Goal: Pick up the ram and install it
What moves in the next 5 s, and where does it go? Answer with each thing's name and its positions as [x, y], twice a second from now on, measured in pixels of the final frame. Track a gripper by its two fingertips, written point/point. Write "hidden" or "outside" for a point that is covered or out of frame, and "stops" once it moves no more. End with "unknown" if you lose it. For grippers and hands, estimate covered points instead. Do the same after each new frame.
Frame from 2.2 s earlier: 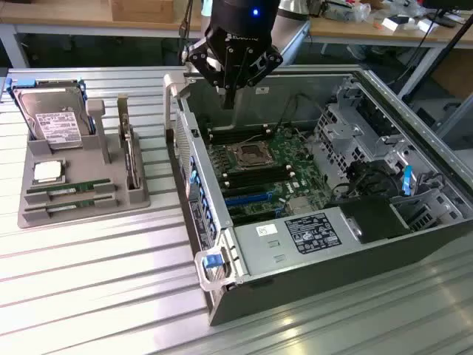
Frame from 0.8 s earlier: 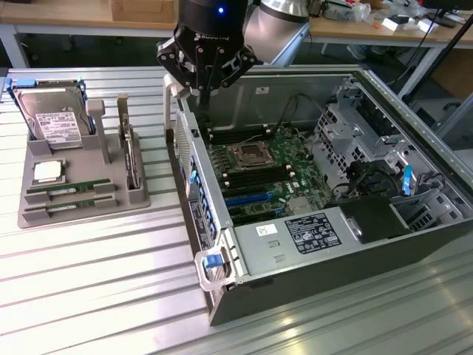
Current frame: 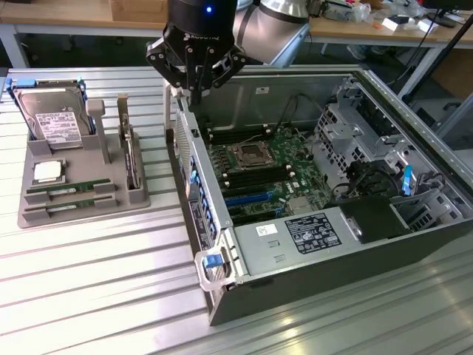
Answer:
gripper: [196, 108]/[196, 108] [191, 108]/[191, 108] [184, 109]/[184, 109] [179, 109]/[179, 109] [173, 109]/[173, 109] [166, 110]/[166, 110] [158, 110]/[158, 110] [152, 111]/[151, 111] [144, 111]/[143, 111] [136, 112]/[136, 112] [130, 113]/[129, 113]

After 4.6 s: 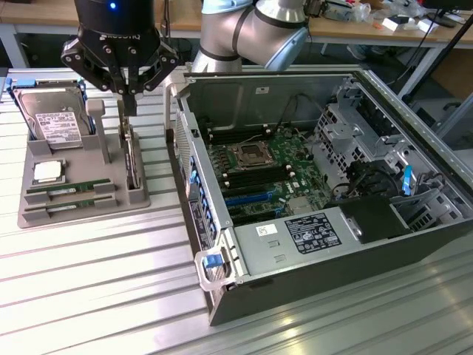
gripper: [134, 112]/[134, 112] [129, 113]/[128, 113] [123, 113]/[122, 113] [118, 114]/[117, 114] [111, 114]/[111, 114] [107, 115]/[107, 115] [101, 115]/[100, 115] [91, 116]/[91, 116] stops

